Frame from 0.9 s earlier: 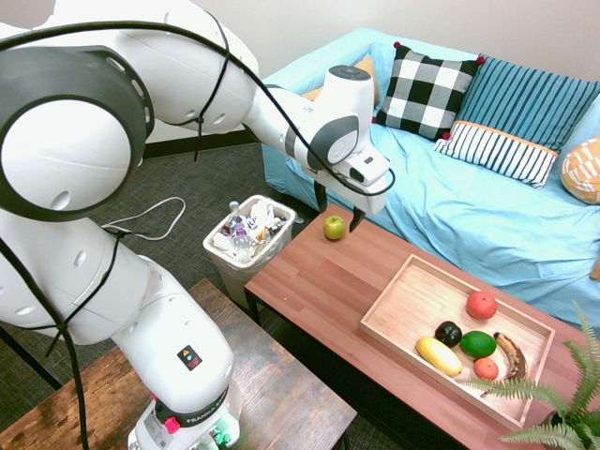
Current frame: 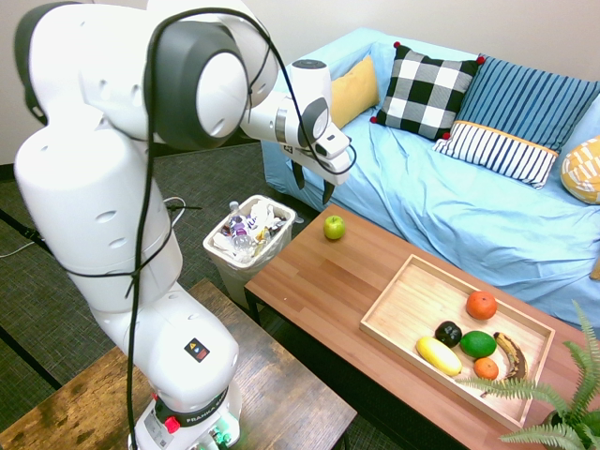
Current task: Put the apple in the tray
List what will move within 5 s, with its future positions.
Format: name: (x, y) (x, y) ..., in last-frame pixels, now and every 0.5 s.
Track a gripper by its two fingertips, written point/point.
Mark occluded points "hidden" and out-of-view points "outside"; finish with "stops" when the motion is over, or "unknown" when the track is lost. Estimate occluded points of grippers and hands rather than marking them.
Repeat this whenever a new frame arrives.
green apple: (334, 228) (334, 228) (334, 228) (334, 228) (334, 227) (346, 223) (382, 211) (400, 246) (410, 274) (408, 289) (409, 294)
gripper: (326, 199)/(304, 185) (333, 208)/(314, 196) (342, 217)/(325, 205) (343, 230)/(327, 218) (342, 232)/(327, 220) (345, 220)/(332, 210) (394, 220)/(381, 208) (413, 256)/(401, 241) (413, 282)/(402, 266) (412, 299)/(403, 282) (412, 301)/(402, 284)

